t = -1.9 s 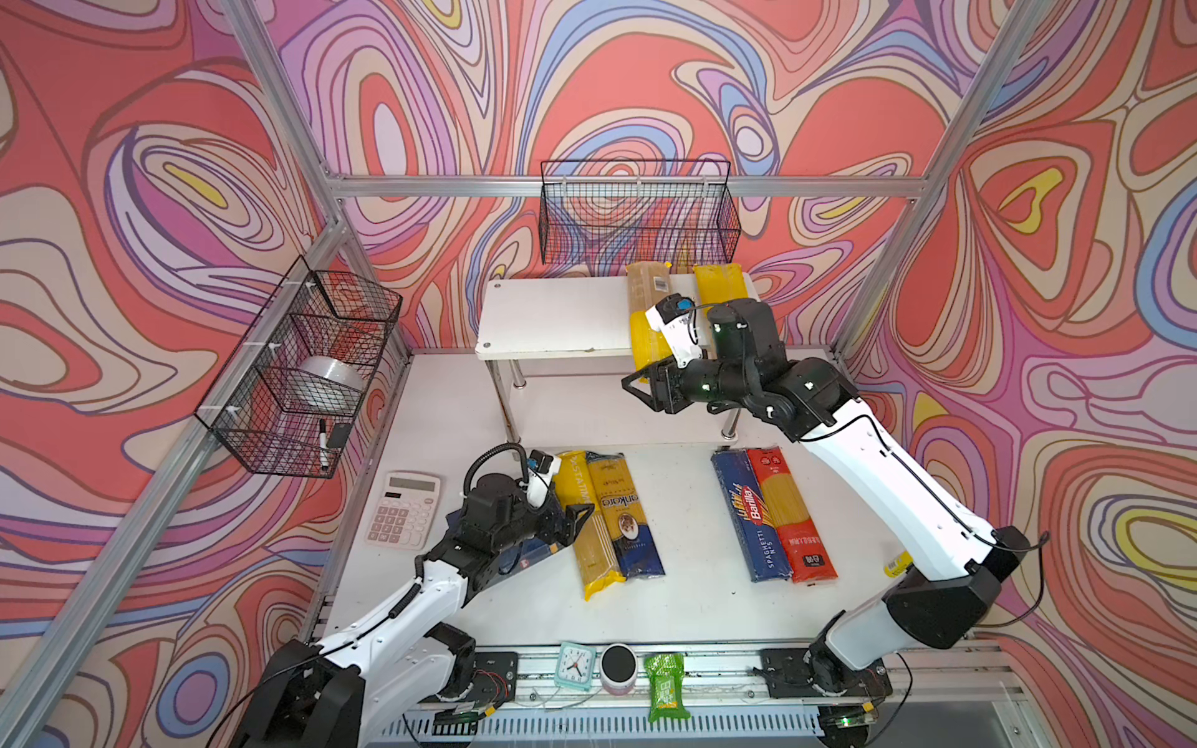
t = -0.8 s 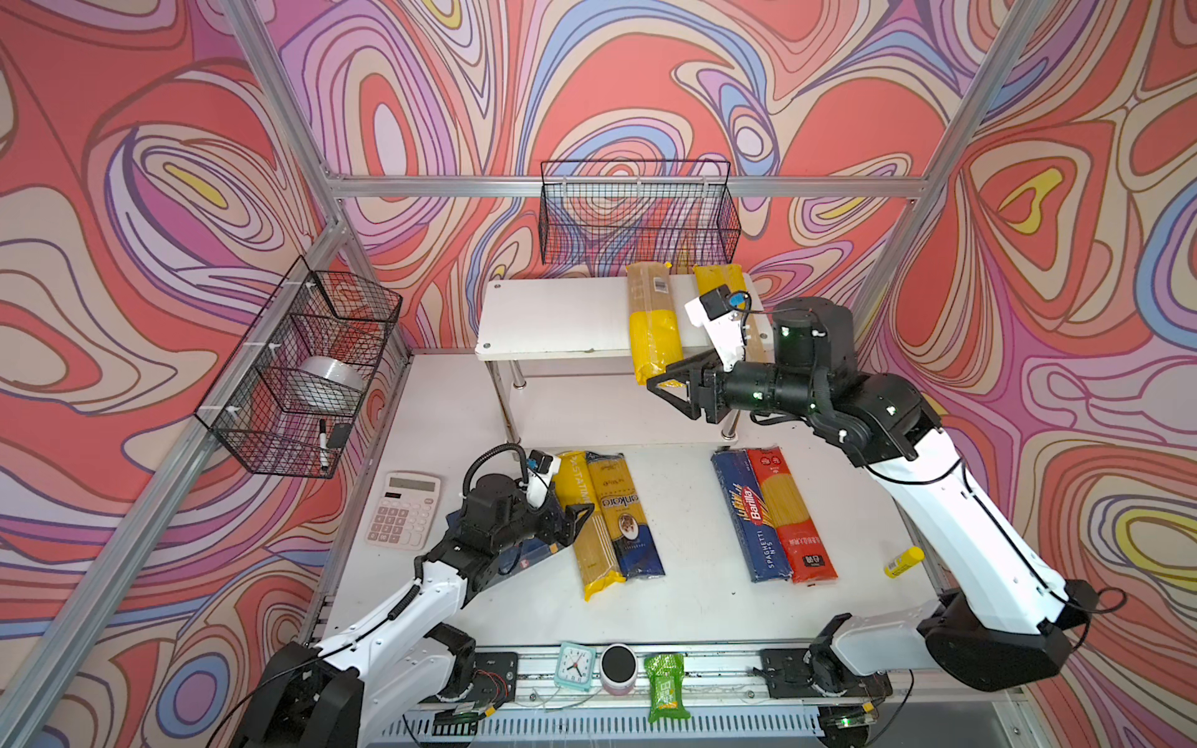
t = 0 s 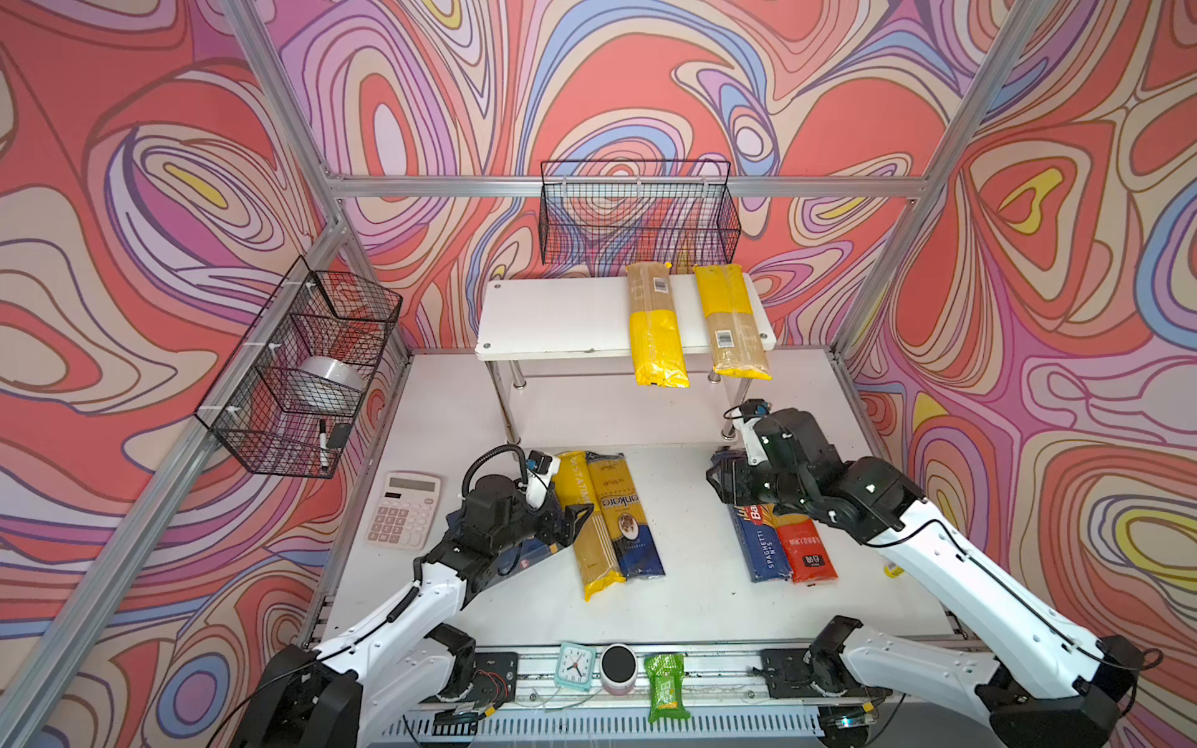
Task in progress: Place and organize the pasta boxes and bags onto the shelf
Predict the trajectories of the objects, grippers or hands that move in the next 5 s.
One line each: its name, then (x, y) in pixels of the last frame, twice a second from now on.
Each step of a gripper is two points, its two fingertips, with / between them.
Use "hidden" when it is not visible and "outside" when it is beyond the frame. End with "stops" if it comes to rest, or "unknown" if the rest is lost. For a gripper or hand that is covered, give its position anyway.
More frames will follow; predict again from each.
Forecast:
blue Barilla spaghetti bag: (750, 514) (750, 514) (750, 514) (750, 514) (750, 514) (739, 513) (737, 512) (737, 512) (737, 512) (734, 512) (721, 517)
robot's right gripper: (708, 474)/(736, 472) (716, 495)/(758, 496) (732, 503)/(776, 514) (729, 505)/(772, 518) (724, 506)/(767, 519) (713, 509)/(755, 518) (721, 516)/(766, 522) (715, 527)/(759, 532) (720, 525)/(752, 529) (723, 523)/(743, 527) (712, 529)/(729, 532)

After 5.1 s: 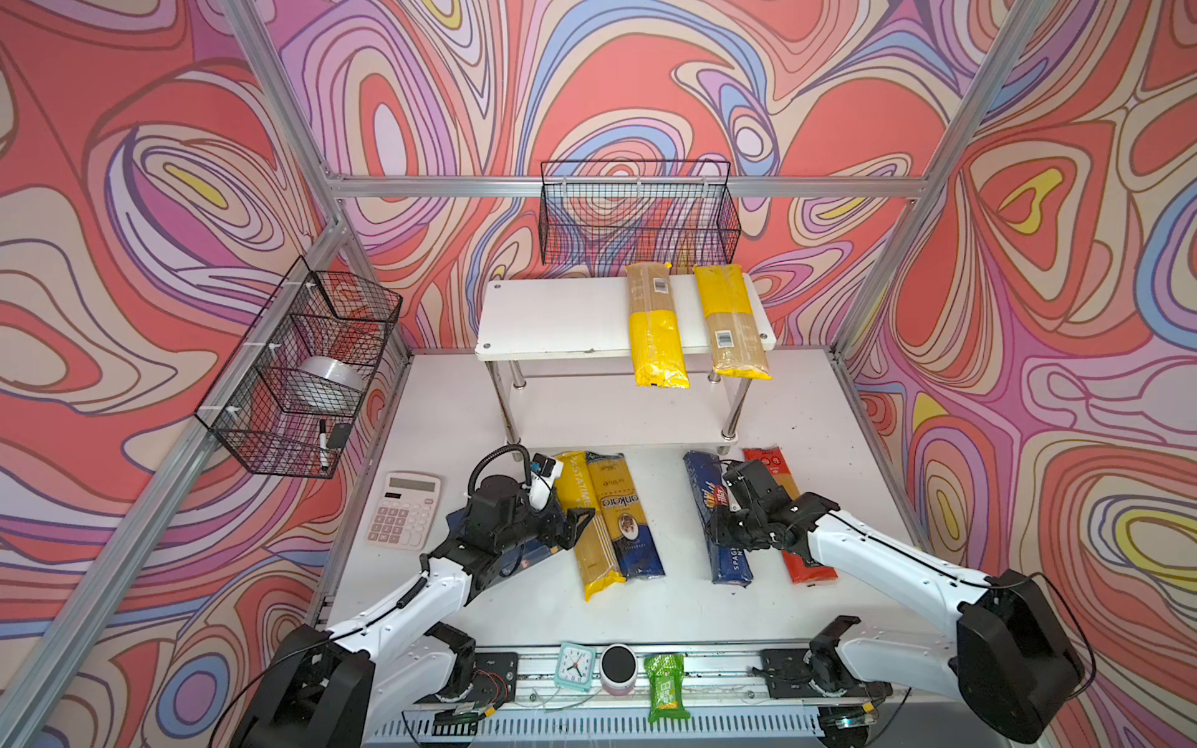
blue Barilla spaghetti bag: (718, 518) (680, 505) (636, 488) (608, 468) (583, 428) (574, 389) (606, 333) (604, 316) (613, 297) (615, 305) (615, 322)
robot's right gripper: (707, 529)/(723, 531) (672, 520)/(686, 519) (624, 519)/(639, 513) (604, 488)/(619, 481) (583, 450)/(598, 442) (575, 411)/(591, 403) (603, 356)/(619, 351) (600, 337)/(616, 333) (609, 316)/(625, 315) (606, 310)/(630, 308) (619, 299)/(647, 296)

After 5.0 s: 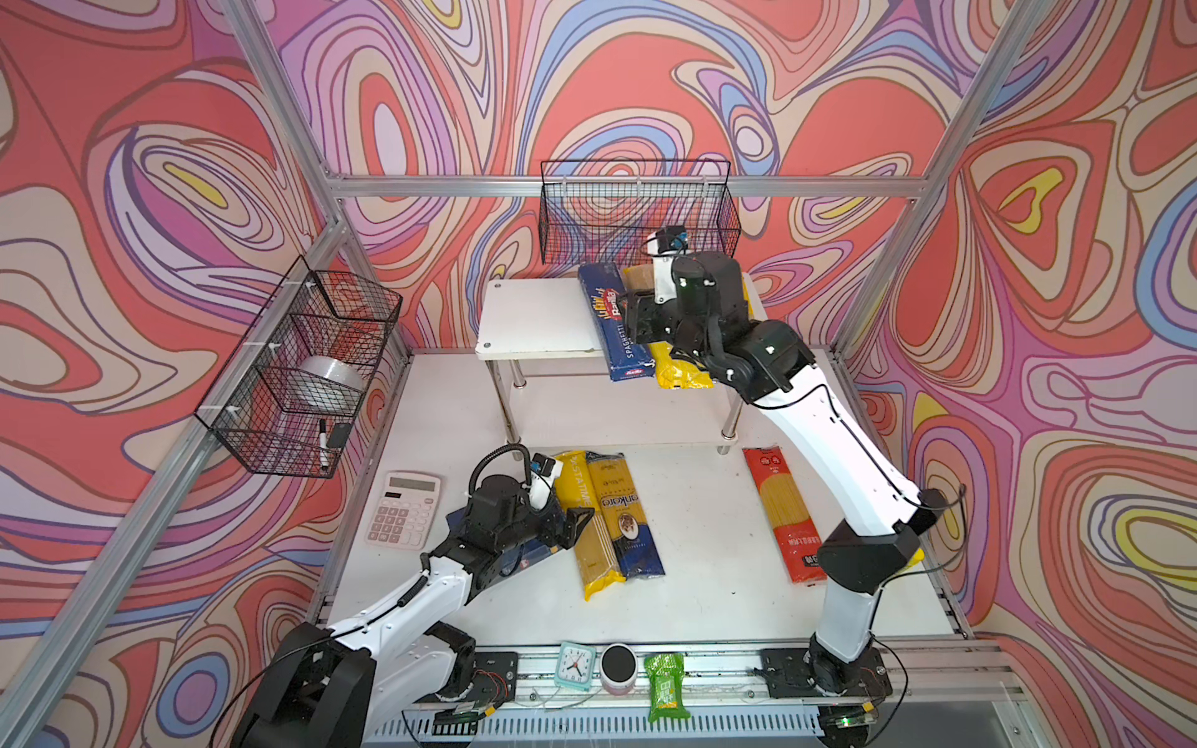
robot's right gripper: (619, 299)/(647, 296) (663, 355)/(679, 349) (641, 409)/(650, 404) (618, 397)/(627, 392) (594, 388)/(604, 383) (572, 380)/(581, 374) (591, 424)/(601, 417) (666, 496)/(677, 492) (720, 496)/(738, 499) (742, 491)/(762, 498) (760, 483)/(784, 496)

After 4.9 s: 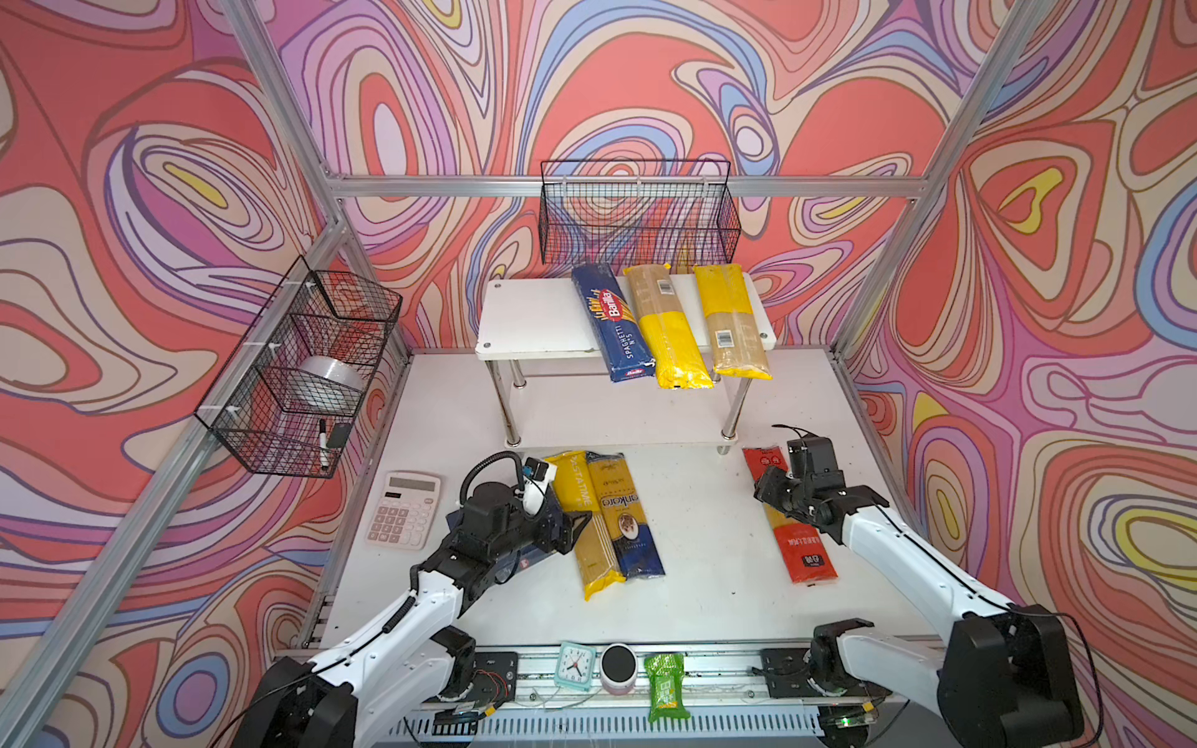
robot's right gripper: (757, 484)/(781, 496) (756, 483)/(779, 497) (752, 492)/(774, 506) (743, 508)/(767, 524) (765, 483)/(800, 503) (775, 488)/(806, 513) (758, 498)/(788, 526) (753, 499)/(794, 519) (746, 507)/(790, 521) (747, 510)/(789, 525) (751, 508)/(780, 519)

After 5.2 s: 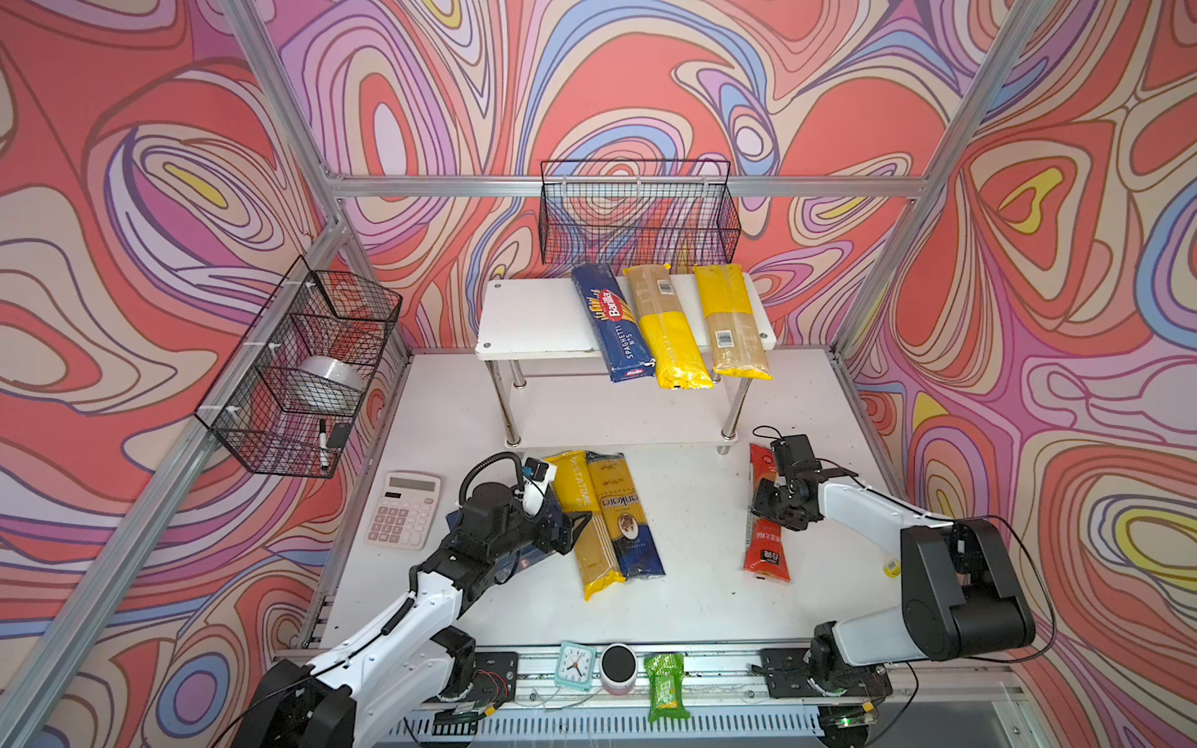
red spaghetti bag: (767, 512) (765, 514) (763, 516) (753, 510) (732, 510) (687, 505) (634, 496) (599, 466) (577, 424) (562, 388) (561, 358)
robot's left gripper: (554, 494)/(590, 515) (554, 495)/(590, 515) (552, 493)/(589, 514) (540, 490)/(579, 508) (502, 478)/(549, 489) stops
robot's right gripper: (754, 509)/(774, 517) (756, 512)/(771, 519) (759, 517)/(764, 519) (748, 500)/(753, 502) (729, 507)/(734, 509) (678, 503)/(683, 503) (628, 494)/(633, 492) (597, 465)/(602, 462) (571, 429)/(577, 426) (558, 394)/(564, 392) (567, 356)/(573, 355)

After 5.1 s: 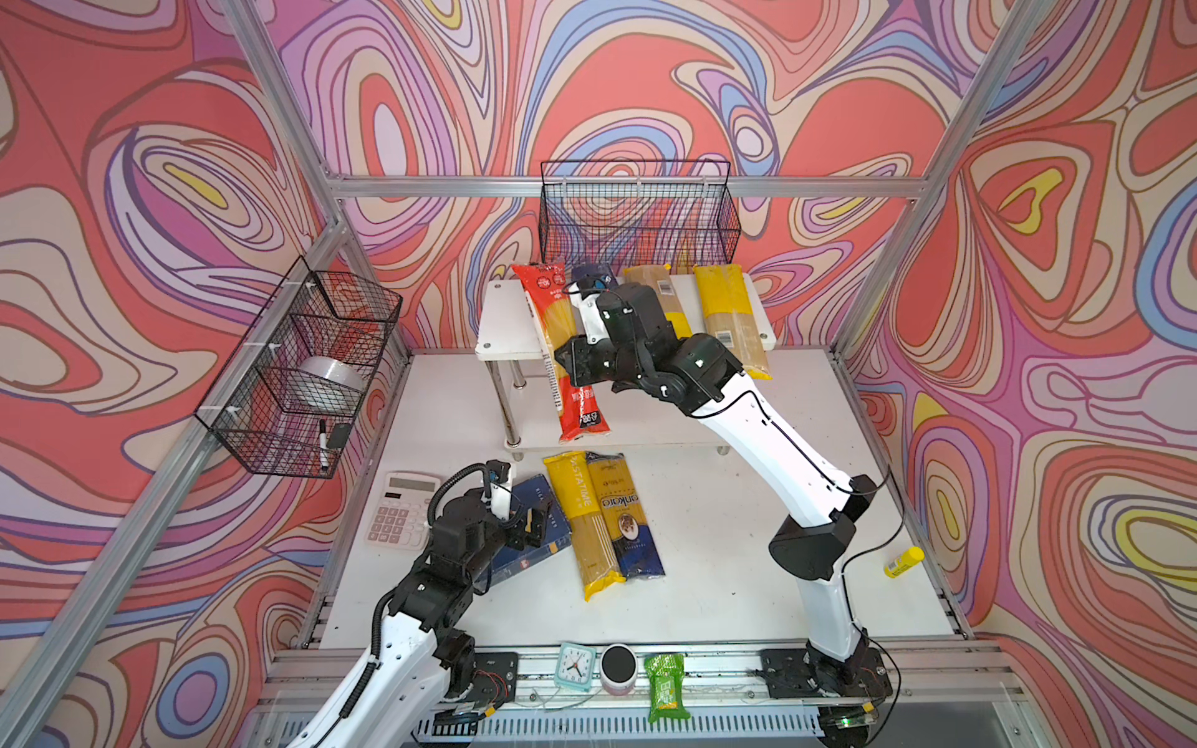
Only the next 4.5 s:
red spaghetti bag: (561, 352) (560, 323) (558, 313) (556, 312) (556, 311) (557, 309) (556, 312) (556, 314) (554, 325) (554, 331)
robot's left gripper: (504, 485)/(550, 499) (504, 485)/(551, 499) (522, 448)/(566, 465) (549, 424)/(587, 442) (561, 396)/(597, 416) (534, 408)/(577, 422) (557, 410)/(595, 425) (574, 403)/(604, 418) (578, 392)/(606, 409) (518, 411)/(561, 419)
robot's right gripper: (559, 353)/(565, 352) (559, 326)/(564, 326) (556, 318)/(561, 317) (554, 317)/(559, 317) (554, 312)/(560, 312) (555, 313)/(560, 313) (552, 316)/(557, 316) (552, 315)/(561, 316) (549, 304)/(566, 305) (592, 343)/(602, 339)

